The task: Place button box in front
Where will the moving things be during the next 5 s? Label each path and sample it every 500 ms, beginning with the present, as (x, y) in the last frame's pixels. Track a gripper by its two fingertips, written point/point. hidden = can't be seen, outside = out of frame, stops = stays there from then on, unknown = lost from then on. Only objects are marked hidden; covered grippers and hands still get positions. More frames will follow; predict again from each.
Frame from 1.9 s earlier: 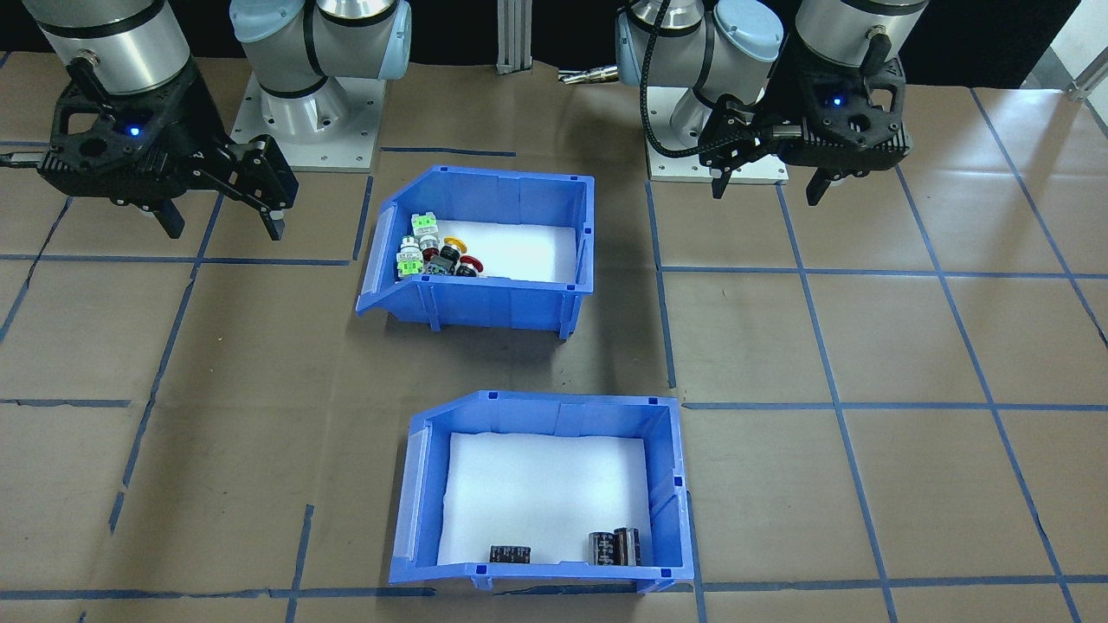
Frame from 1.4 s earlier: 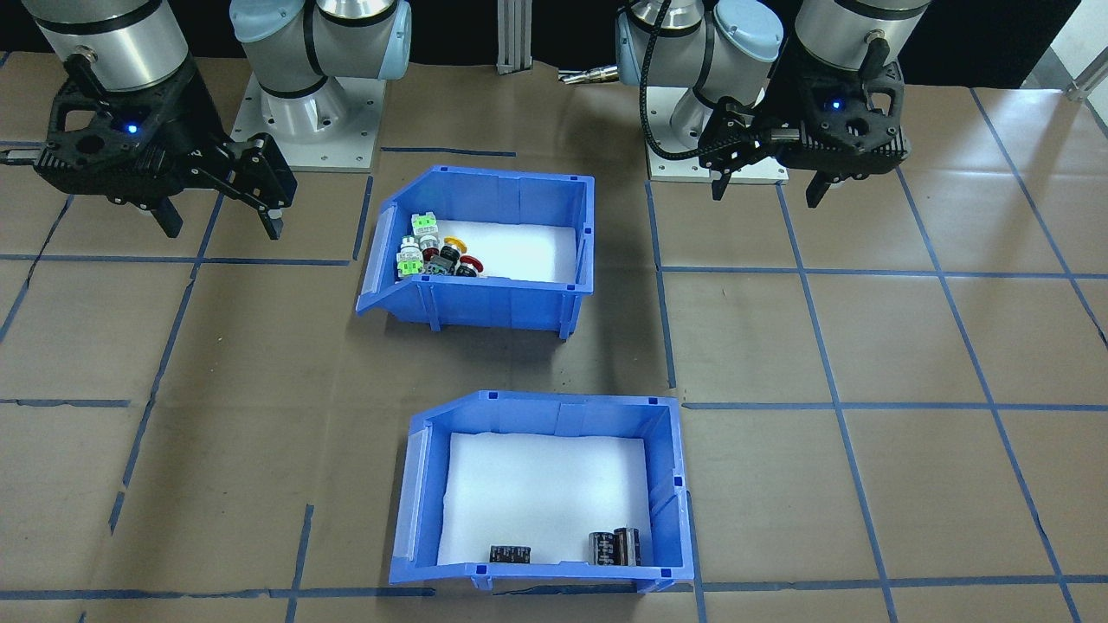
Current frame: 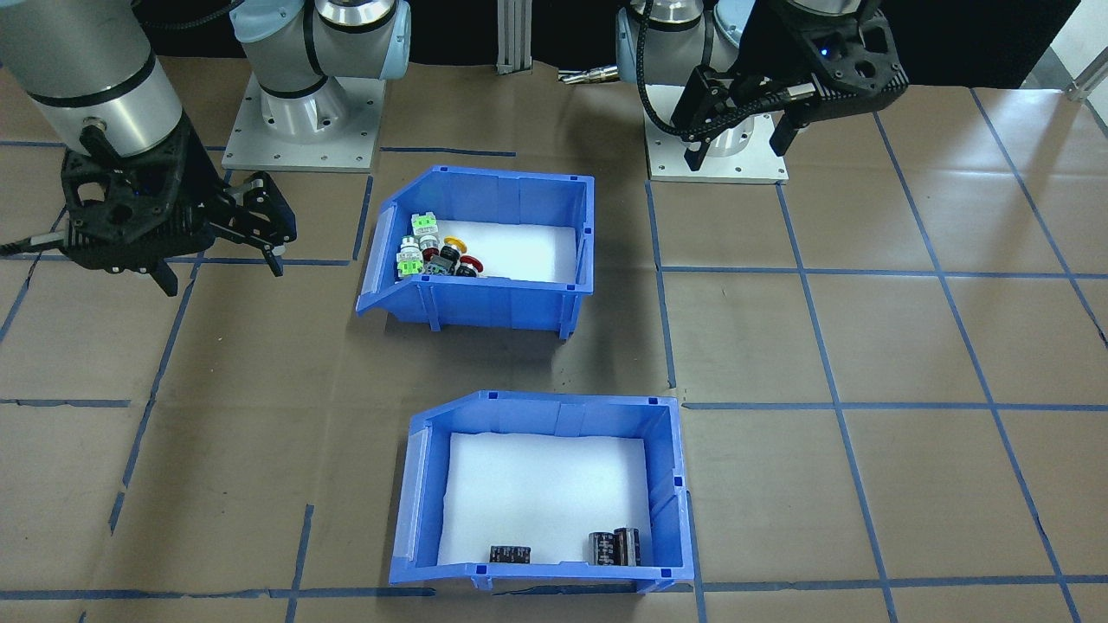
blue bin with colored buttons: (481, 253) (481, 253) (481, 253) (481, 253) (481, 253) (481, 253) (481, 253) (483, 253) (485, 254) (500, 266) (578, 336)
blue bin with black capacitors: (544, 493) (544, 493) (544, 493) (544, 493) (544, 493) (544, 493) (544, 493) (483, 501) (390, 513) (296, 513) (195, 457)
left gripper: (171, 294)/(279, 275) (243, 362)/(336, 310) (368, 396)/(436, 343) (475, 413)/(518, 369) (534, 431)/(558, 389) (590, 448)/(597, 409) (584, 439)/(587, 421) (518, 439)/(521, 429) (421, 444)/(425, 434) (319, 438)/(324, 428) (187, 381)/(192, 372)
right gripper: (694, 170)/(777, 156) (640, 142)/(708, 113) (602, 136)/(647, 99) (575, 148)/(604, 109) (549, 162)/(572, 125) (524, 177)/(542, 141) (522, 187)/(530, 165) (520, 192)/(525, 177) (519, 194)/(523, 182) (530, 206)/(533, 197) (601, 267)/(605, 259)

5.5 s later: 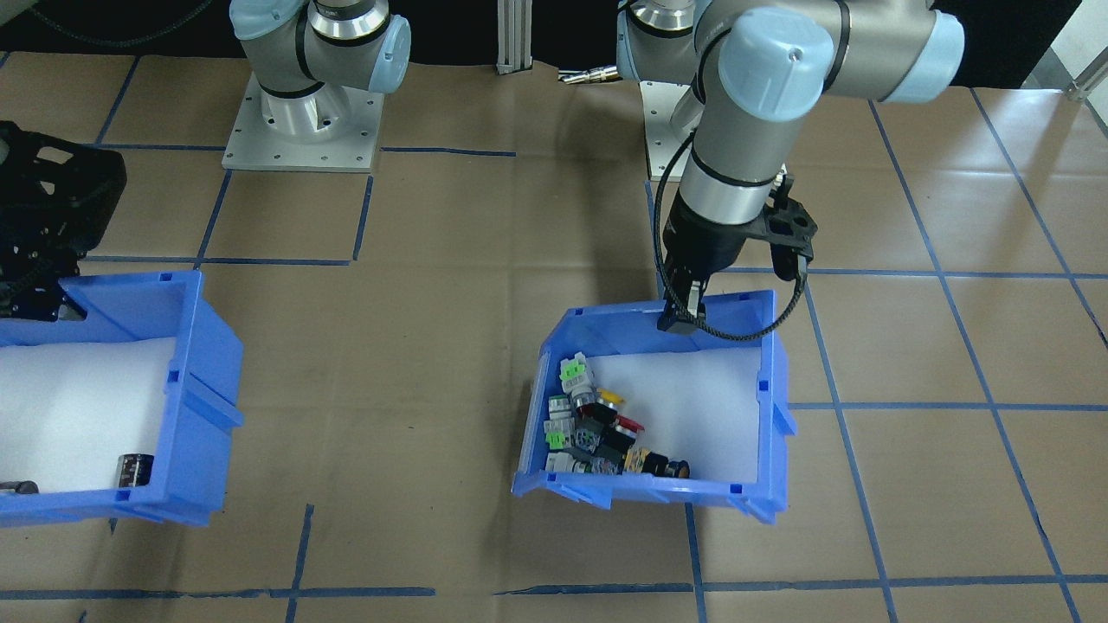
blue bin with colored buttons: (658, 408) (620, 529) (545, 569) (484, 581) (485, 539) (499, 530) (505, 519) (508, 507) stops
blue bin with black capacitors: (90, 400) (120, 323) (125, 302) (131, 287) (150, 271) (157, 263) (193, 246) (237, 225) (293, 228) (348, 236) (387, 250)
left gripper: (52, 322)/(55, 313) (90, 244)/(95, 236) (99, 223)/(104, 216) (111, 209)/(116, 203) (138, 196)/(141, 190) (144, 190)/(147, 183) (182, 176)/(186, 169) (231, 160)/(234, 153) (297, 164)/(300, 157) (362, 174)/(365, 167) (404, 191)/(407, 183)
right gripper: (675, 331)/(679, 322) (655, 470)/(658, 460) (578, 542)/(582, 531) (513, 585)/(518, 574) (514, 563)/(519, 553) (548, 543)/(553, 533) (604, 491)/(666, 493) (668, 428)/(804, 447) (733, 337)/(873, 350) (785, 251)/(912, 254) (769, 219)/(882, 221)

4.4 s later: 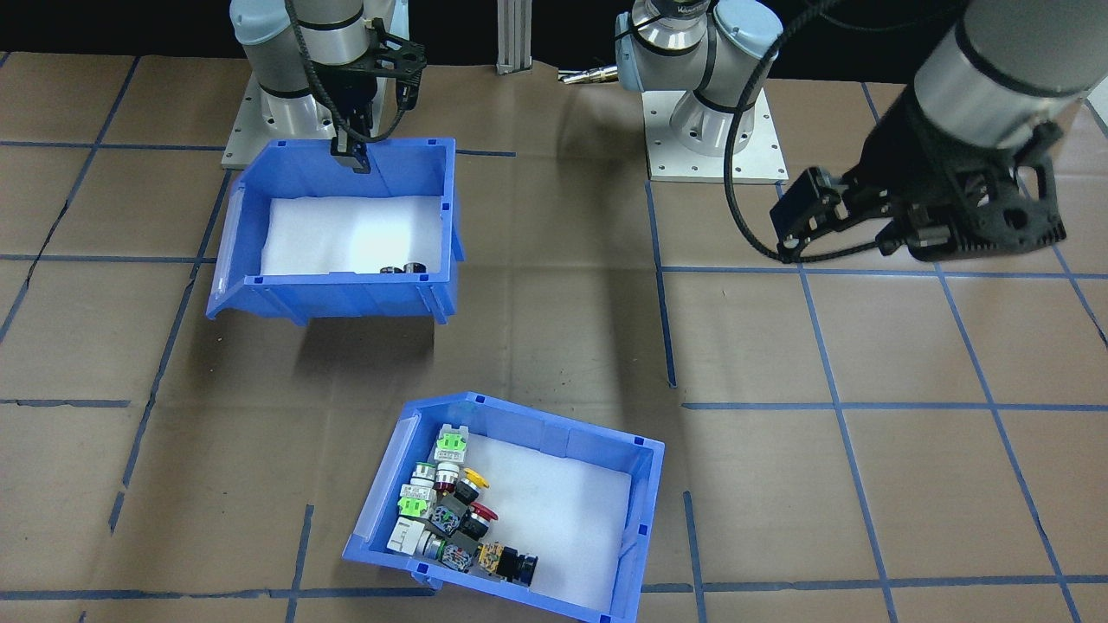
blue bin with black capacitors: (341, 234) (380, 248) (419, 262) (458, 276) stops
left gripper: (355, 171)/(358, 164) (397, 188)/(400, 180) (439, 204)/(442, 196) (482, 221)/(483, 212) (463, 225)/(478, 203) (443, 228)/(471, 192) (376, 245)/(428, 205) (259, 275)/(346, 244) (198, 286)/(301, 270) (185, 281)/(284, 286) (183, 278)/(282, 285)
right gripper: (788, 256)/(918, 260) (772, 225)/(887, 227) (756, 193)/(857, 193) (740, 162)/(827, 160) (738, 173)/(826, 175) (737, 186)/(827, 191) (735, 194)/(827, 201) (734, 197)/(825, 204) stops

